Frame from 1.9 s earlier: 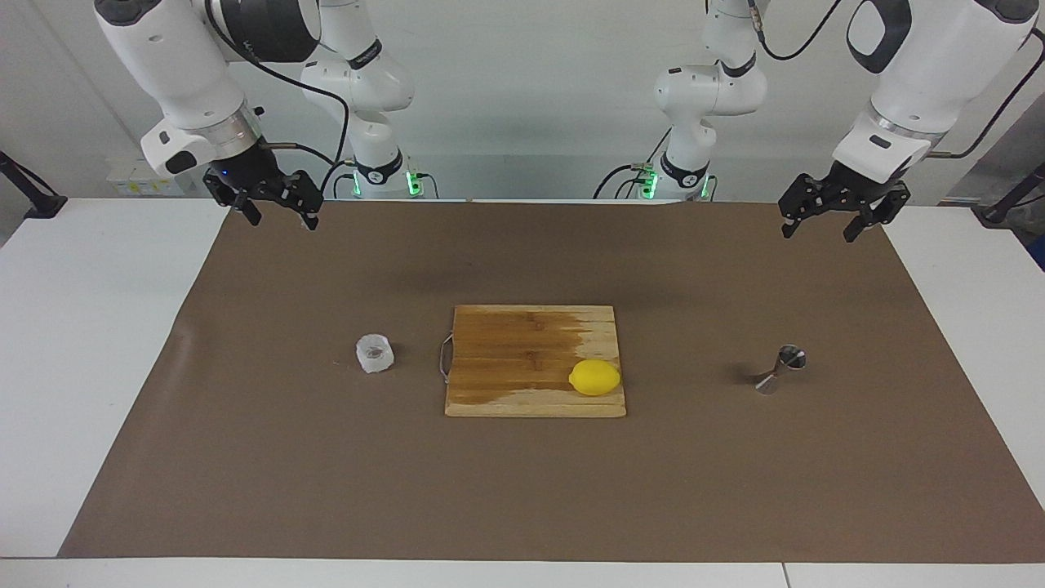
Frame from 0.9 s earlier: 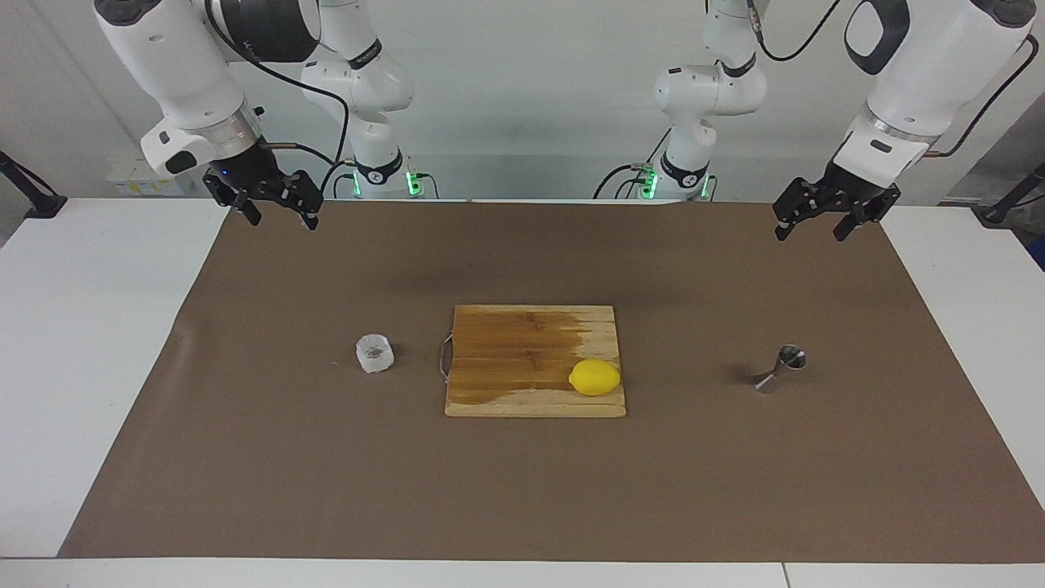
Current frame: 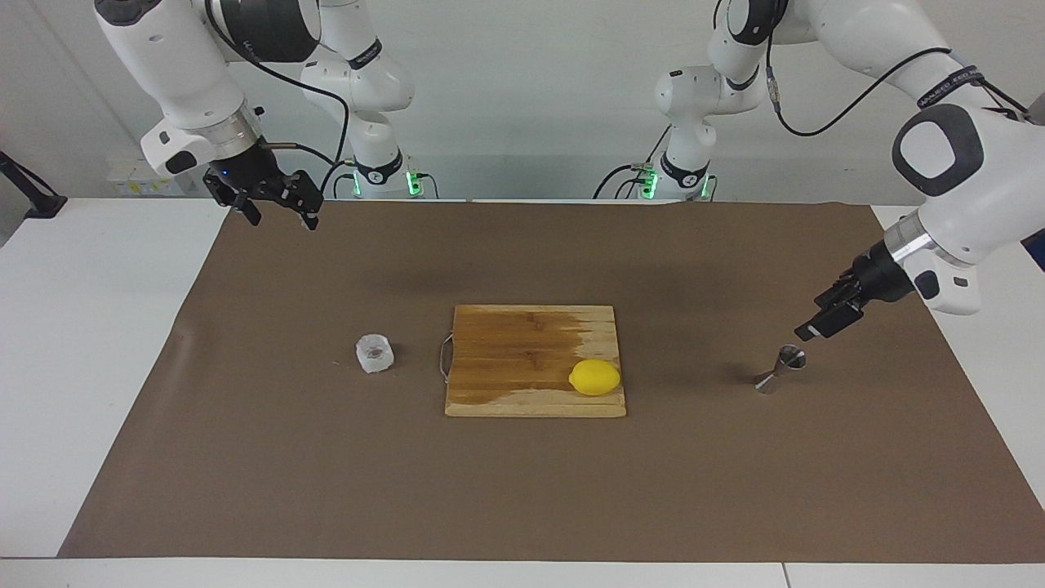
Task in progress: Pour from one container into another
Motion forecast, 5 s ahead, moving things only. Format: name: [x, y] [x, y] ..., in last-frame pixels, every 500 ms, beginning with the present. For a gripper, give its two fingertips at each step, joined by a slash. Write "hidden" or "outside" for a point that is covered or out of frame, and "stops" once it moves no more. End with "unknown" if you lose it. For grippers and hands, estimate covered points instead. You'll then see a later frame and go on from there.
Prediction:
metal jigger: [781, 369] [781, 369] [781, 369] [781, 369] [781, 369] [781, 369] [778, 365] [776, 360] [744, 345] [655, 327] [582, 321]
robot's left gripper: [806, 337]/[821, 307] [822, 381]/[824, 342] [823, 397]/[820, 356] [834, 406]/[822, 364] [826, 405]/[805, 364] [789, 390]/[768, 351] [778, 382]/[760, 355] [777, 371]/[770, 361] [752, 354]/[747, 344] [658, 330]/[655, 320] [575, 334]/[573, 324]

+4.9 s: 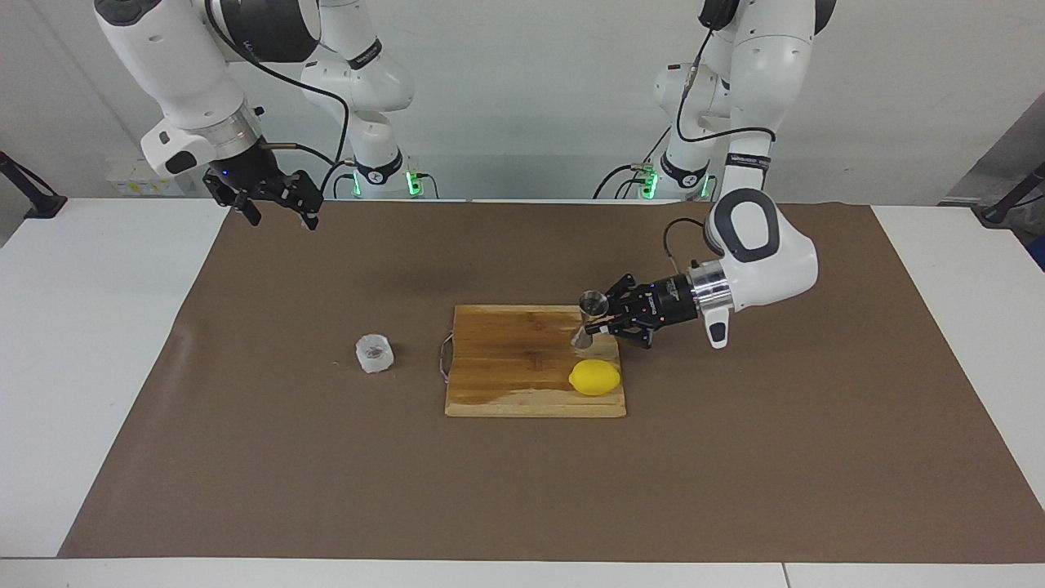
metal jigger: [588, 320] [557, 326] [535, 332] stops
robot's left gripper: [587, 332]/[585, 322] [545, 338]/[541, 328] [535, 341]/[531, 333] [541, 346]/[536, 336] [565, 360]/[550, 324] [586, 349]/[581, 315] [618, 326]/[632, 301] [675, 327]/[702, 305] [705, 313]/[747, 303] [750, 270]/[802, 270] [783, 244]/[837, 244]

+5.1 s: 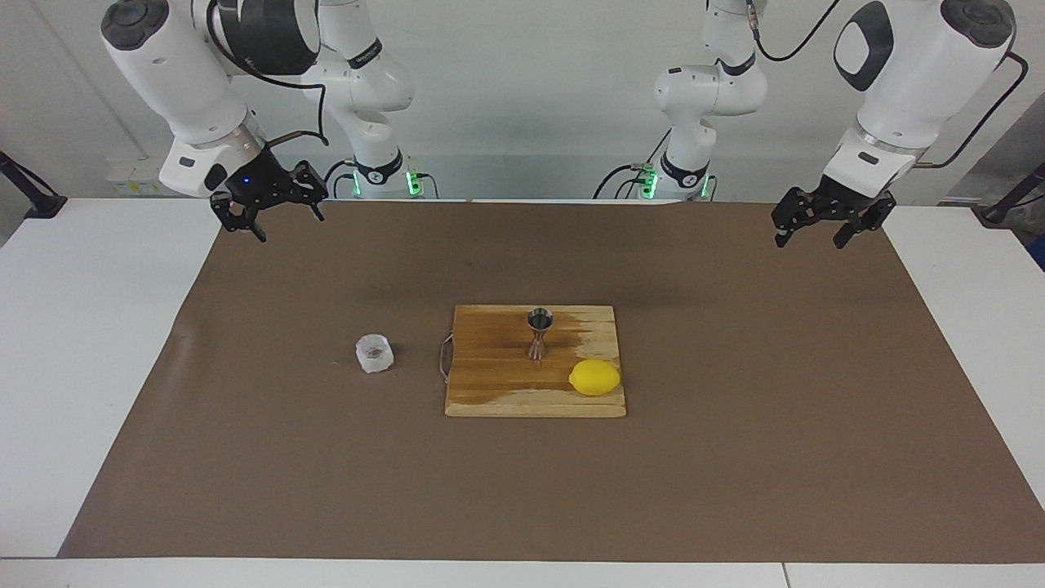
small clear glass cup: [374, 353] [374, 353] [374, 353] [374, 353] [377, 354] [405, 346] [466, 329] [515, 314] [513, 310] stops
robot's right gripper: [266, 238]/[320, 218] [292, 309]/[323, 268] [332, 361]/[350, 319] [369, 371]/[377, 332] [387, 378]/[391, 346] [410, 372]/[413, 357] [475, 352]/[478, 341] [521, 339]/[524, 328] [527, 334]/[527, 324] [516, 331]/[515, 322] [519, 327]/[518, 318]

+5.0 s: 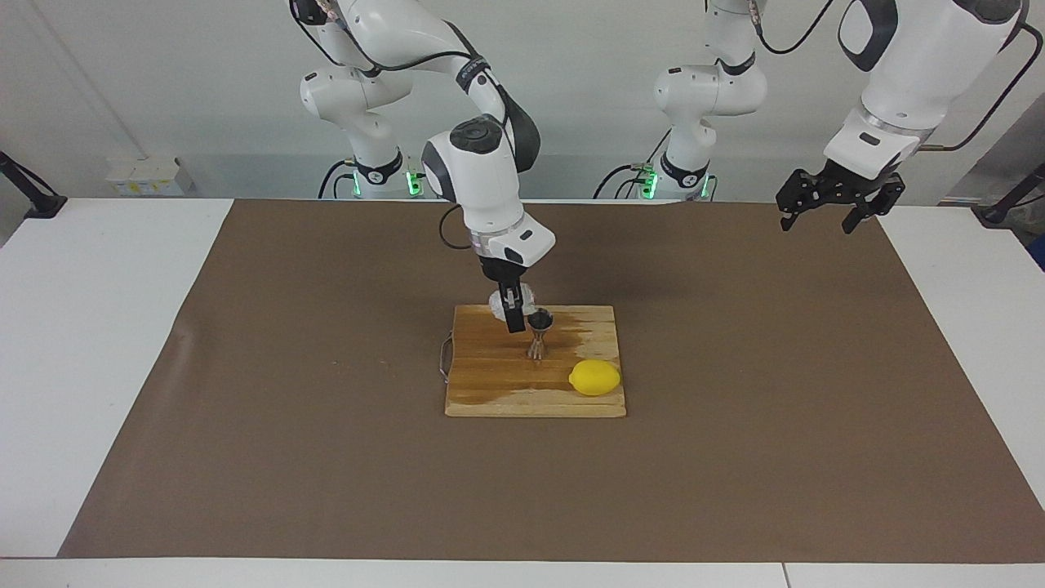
small clear glass cup: [511, 302] [511, 302] [511, 302] [521, 290] [476, 296] [383, 311] [369, 335] [367, 344] [369, 349] stops
robot's right gripper: [519, 327]/[518, 318] [518, 327]/[517, 318] [518, 328]/[517, 319] [534, 316]/[534, 307] [491, 325]/[493, 315] [408, 332]/[411, 322] [392, 354]/[395, 345] [389, 362]/[392, 353] [388, 367]/[392, 356] [369, 373]/[376, 338] [313, 349]/[323, 311]

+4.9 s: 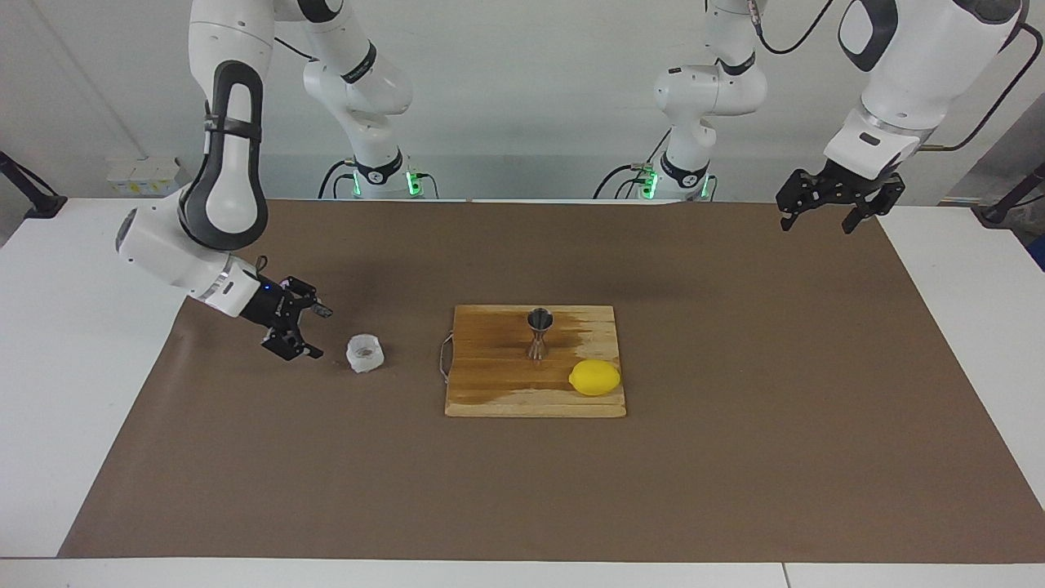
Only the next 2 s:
robot's right gripper: [322, 355]/[330, 317] [293, 338]/[314, 297] [289, 324]/[328, 293] [307, 270]/[358, 268] unknown

